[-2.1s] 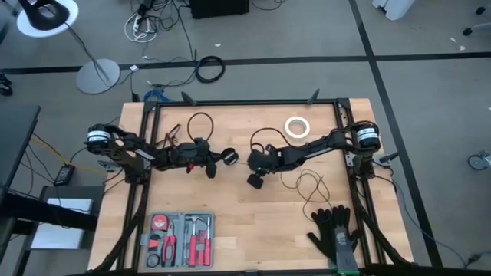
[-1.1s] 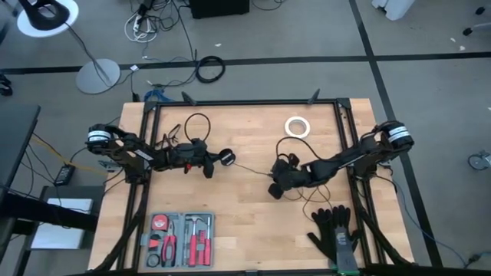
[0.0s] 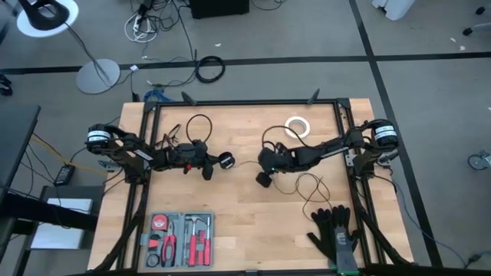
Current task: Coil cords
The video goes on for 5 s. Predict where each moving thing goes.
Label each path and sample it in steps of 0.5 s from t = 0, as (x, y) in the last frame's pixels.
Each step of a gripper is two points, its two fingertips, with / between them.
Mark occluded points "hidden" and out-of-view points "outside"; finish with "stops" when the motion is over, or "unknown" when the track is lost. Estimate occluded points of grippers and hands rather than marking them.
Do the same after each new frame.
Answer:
robot's right gripper: (260, 163)/(260, 163) (233, 157)/(233, 157) (239, 169)/(239, 169) (248, 178)/(248, 176) (250, 172)/(251, 171) (249, 178)/(250, 176) (253, 176)/(254, 176) (261, 159)/(261, 159) (260, 165)/(260, 164) (272, 169)/(274, 164) (268, 166)/(268, 165)

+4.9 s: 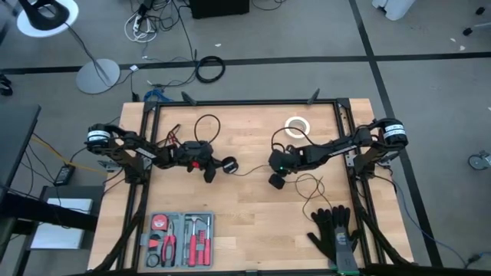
thin dark cord: (301, 183) (295, 180) (294, 180) (292, 180) (292, 179) (292, 177) stops
robot's right gripper: (273, 168)/(273, 168) (249, 160)/(249, 160) (228, 168)/(228, 167) (233, 174)/(233, 174) (249, 177)/(249, 177) (249, 175)/(249, 175) (253, 176)/(254, 174) (255, 183)/(256, 180) (258, 178)/(259, 178) (247, 164)/(247, 164) (257, 168)/(257, 166)

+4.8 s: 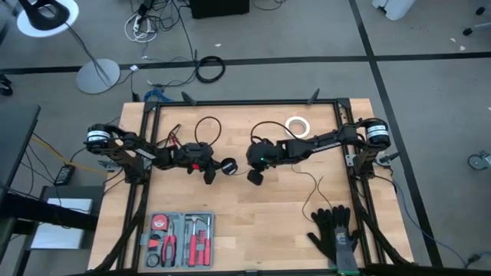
black wire spool: (229, 166) (228, 166) (228, 166) (228, 167) (230, 167) (232, 166) (234, 161) (235, 151) (233, 140) (233, 153) (234, 156)
robot's left gripper: (224, 166)/(224, 166) (223, 166)/(223, 166) (223, 166)/(223, 166) (224, 167)/(224, 167) (224, 168)/(224, 168) (228, 168)/(228, 168) (229, 160)/(229, 160) (231, 155)/(231, 155) (230, 143)/(230, 143) (231, 155)/(231, 155) (229, 157)/(229, 157)
robot's right gripper: (248, 164)/(248, 164) (262, 174)/(262, 170) (267, 169)/(266, 165) (268, 168)/(268, 168) (248, 168)/(248, 168) (263, 166)/(263, 166) (247, 171)/(247, 171) (247, 176)/(247, 176) (239, 180)/(239, 180) (256, 177)/(256, 177) (256, 172)/(256, 172)

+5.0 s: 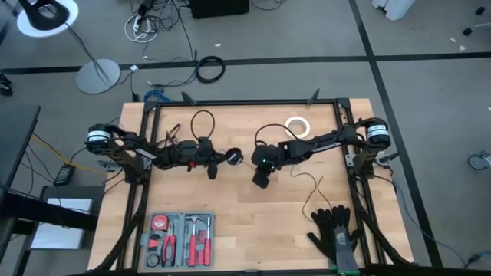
robot's right gripper: (256, 172)/(256, 172) (261, 179)/(261, 179) (250, 180)/(250, 180) (240, 166)/(240, 166) (258, 160)/(258, 160) (271, 173)/(271, 173) (282, 178)/(282, 178) (274, 174)/(274, 174) (269, 161)/(269, 161) (261, 146)/(261, 146) (233, 149)/(233, 149)

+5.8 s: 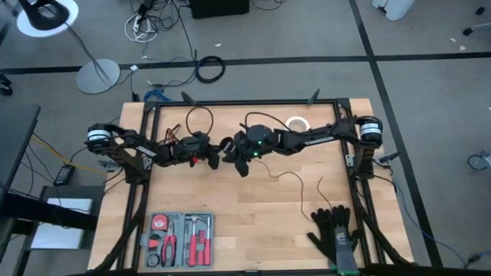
black wire spool: (228, 146) (230, 145) (232, 150) (231, 158) (230, 163) (236, 160) (245, 149) (250, 143) (244, 147) (236, 149) (233, 152)
robot's left gripper: (223, 148)/(223, 148) (226, 146)/(226, 146) (229, 152)/(229, 152) (226, 157)/(226, 157) (224, 166)/(224, 166) (230, 160)/(230, 160) (240, 149)/(240, 149) (244, 144)/(244, 144) (239, 149)/(239, 149) (231, 152)/(231, 152) (228, 154)/(228, 154)
robot's right gripper: (223, 160)/(223, 160) (239, 168)/(239, 168) (254, 169)/(254, 169) (267, 164)/(267, 164) (251, 160)/(251, 160) (240, 155)/(240, 155) (242, 154)/(242, 154) (247, 155)/(247, 155) (250, 160)/(251, 158) (256, 170)/(258, 166) (247, 161)/(249, 156)

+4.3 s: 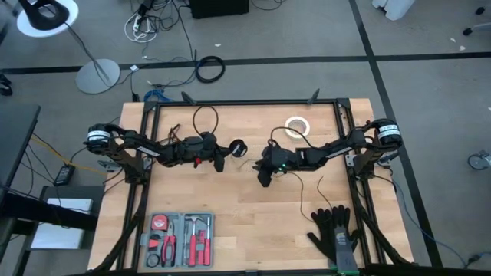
black wire spool: (238, 148) (233, 152) (233, 152) (233, 153) (233, 157) (234, 157) (235, 158) (235, 160) (235, 162) stops
thin dark cord: (288, 183) (286, 183) (286, 183) (288, 183) (291, 180) (288, 182) (287, 185) (288, 189) (289, 192) stops
robot's left gripper: (233, 150)/(233, 150) (228, 154)/(228, 154) (228, 154)/(228, 154) (228, 155)/(228, 155) (229, 160)/(229, 160) (227, 163)/(227, 163) (233, 154)/(233, 154) (236, 151)/(236, 151) (231, 163)/(231, 163) (229, 165)/(229, 165) (228, 166)/(228, 166)
robot's right gripper: (253, 167)/(255, 163) (251, 163)/(253, 159) (252, 163)/(254, 159) (261, 163)/(261, 163) (276, 154)/(276, 154) (260, 146)/(260, 146) (235, 157)/(235, 157) (243, 167)/(243, 167) (247, 173)/(248, 172) (258, 183)/(259, 181) (269, 174)/(270, 173)

